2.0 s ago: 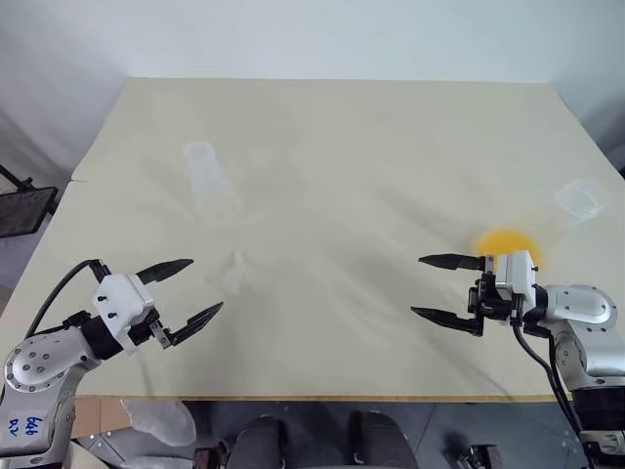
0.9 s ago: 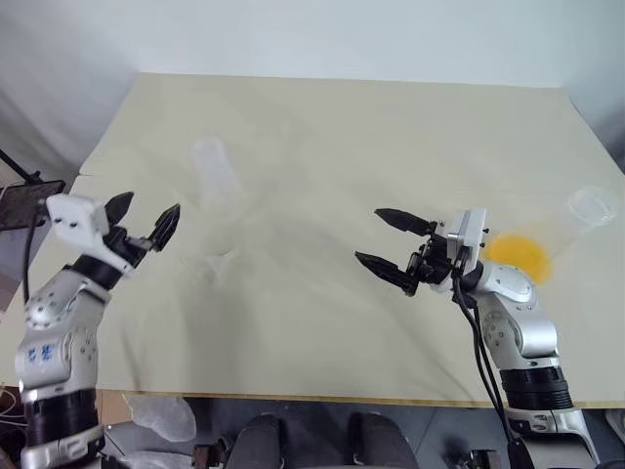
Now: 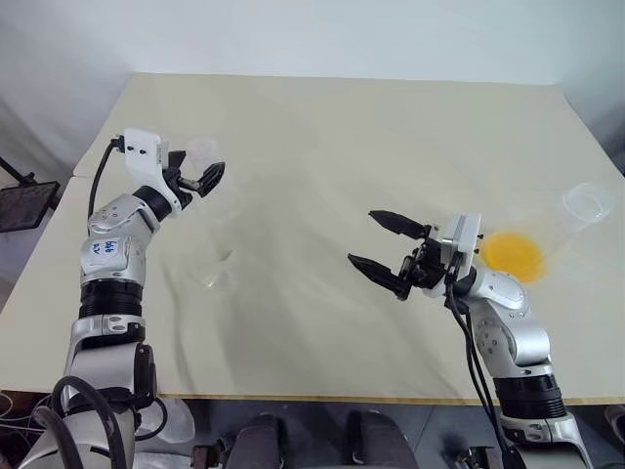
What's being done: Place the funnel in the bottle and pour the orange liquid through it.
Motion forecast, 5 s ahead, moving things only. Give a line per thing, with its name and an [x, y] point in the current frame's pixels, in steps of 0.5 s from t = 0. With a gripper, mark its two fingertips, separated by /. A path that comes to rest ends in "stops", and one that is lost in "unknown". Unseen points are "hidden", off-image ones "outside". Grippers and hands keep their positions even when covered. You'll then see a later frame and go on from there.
translucent plastic flask: [214, 183] [216, 182] [327, 192] [359, 231] [359, 232] [353, 230] [353, 231] [361, 231] [359, 231] [362, 232] [365, 232]
small clear funnel: [216, 269] [216, 269] [227, 268] [223, 268] [223, 268] [218, 268] [216, 269] [227, 268] [227, 265] [225, 233] [223, 200]
large clear plastic bottle: [545, 233] [546, 234] [559, 237] [553, 234] [551, 233] [545, 231] [543, 231] [553, 236] [550, 235] [554, 237] [559, 239]
left gripper: [186, 150]/[225, 162] [190, 153]/[228, 158] [330, 161]/[348, 191] [368, 203]/[381, 234] [353, 193]/[367, 232] [309, 167]/[324, 215] [179, 229]/[213, 262] [153, 289]/[194, 311] [224, 261]/[257, 280] [227, 234]/[246, 245] [229, 206]/[235, 210]
right gripper: [348, 254]/[368, 213] [345, 257]/[366, 215] [410, 267]/[439, 229] [429, 277]/[464, 242] [421, 273]/[457, 238] [411, 265]/[445, 229] [386, 283]/[401, 231] [376, 297]/[381, 243] [385, 298]/[396, 249] [395, 291]/[413, 246] [404, 284]/[429, 242]

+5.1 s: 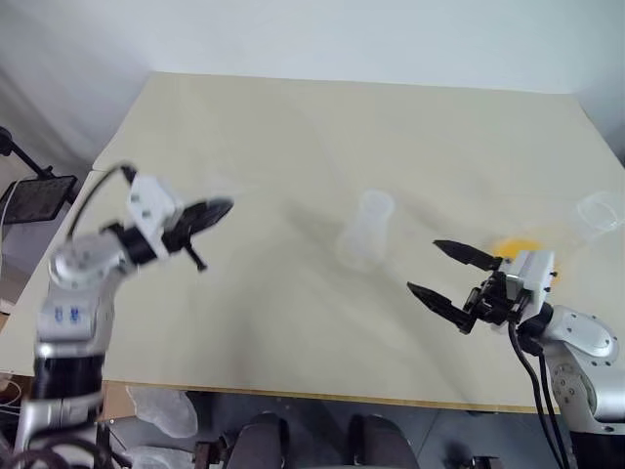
translucent plastic flask: [365, 233] [354, 231] [358, 230] [355, 230] [354, 229] [353, 229] [353, 229] [352, 229] stops
small clear funnel: [223, 193] [333, 164] [362, 182] [364, 194] [364, 194] [363, 194] [362, 194] [361, 194] stops
large clear plastic bottle: [560, 239] [546, 231] [554, 235] [548, 232] [546, 231] [544, 230] [543, 229] [540, 226] [510, 206] [455, 165] [440, 145]
left gripper: [229, 200]/[233, 203] [333, 179]/[332, 184] [356, 181]/[351, 197] [356, 154]/[351, 211] [323, 182]/[325, 233] [290, 209]/[300, 255] [271, 225]/[286, 268] [275, 219]/[292, 265] [274, 211]/[294, 255] [279, 197]/[303, 237] [282, 202]/[306, 240]
right gripper: [406, 282]/[433, 241] [428, 279]/[464, 248] [428, 282]/[466, 252] [429, 276]/[470, 247] [474, 249]/[521, 234] [519, 222]/[572, 220] [543, 200]/[597, 209] [535, 185]/[585, 200] [500, 166]/[549, 173] [415, 153]/[457, 125] [383, 165]/[403, 119]

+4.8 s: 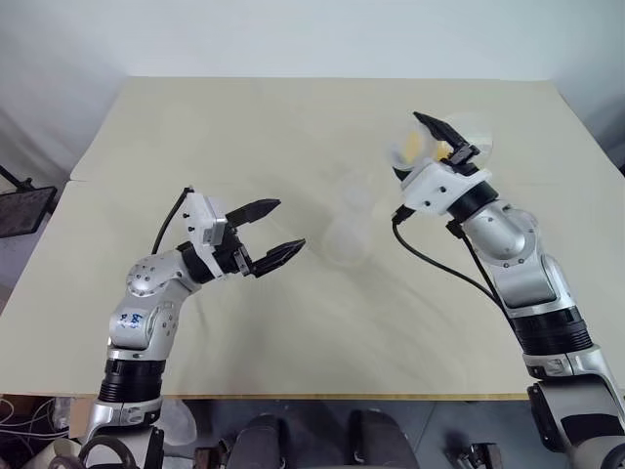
large clear plastic bottle: [445, 146] [433, 145] [438, 118] [433, 119] [436, 117] [434, 115] [435, 108] stops
left gripper: [281, 201]/[306, 239] [283, 202]/[308, 241] [286, 205]/[311, 243] [290, 203]/[315, 240] stops
right gripper: [390, 163]/[413, 112] [374, 168]/[388, 128] [375, 154]/[386, 110] [375, 164]/[376, 122] stops

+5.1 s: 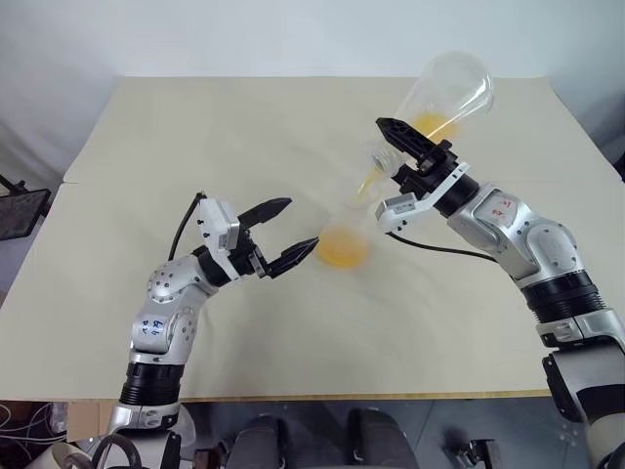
large clear plastic bottle: [437, 107] [439, 107] [438, 104] [439, 102] [439, 102] [442, 100] [436, 101] [452, 133] [472, 175] [510, 225] [513, 231]
right gripper: [377, 161]/[376, 119] [379, 163]/[377, 121] [377, 163]/[375, 121] [379, 163]/[375, 121] [379, 163]/[375, 121] [380, 161]/[377, 118] [376, 164]/[372, 122] [412, 159]/[429, 131] [457, 152]/[501, 143] [501, 183]/[552, 191] [499, 189]/[553, 191]

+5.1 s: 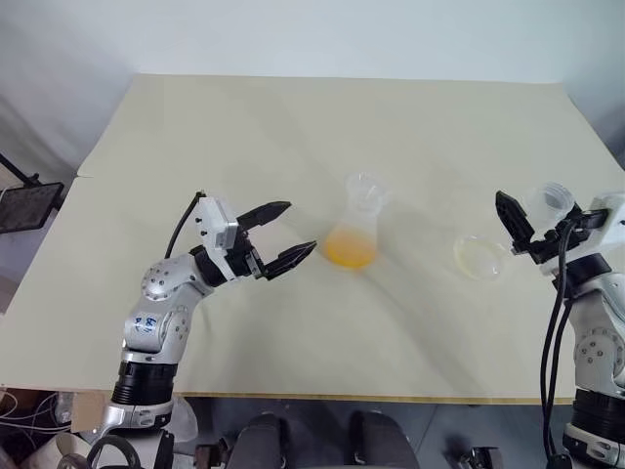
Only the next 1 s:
left gripper: [291, 203]/[316, 241] [284, 205]/[309, 244] [245, 232]/[267, 272]
right gripper: [498, 191]/[554, 191] [549, 156]/[607, 146] [438, 258]/[462, 207]

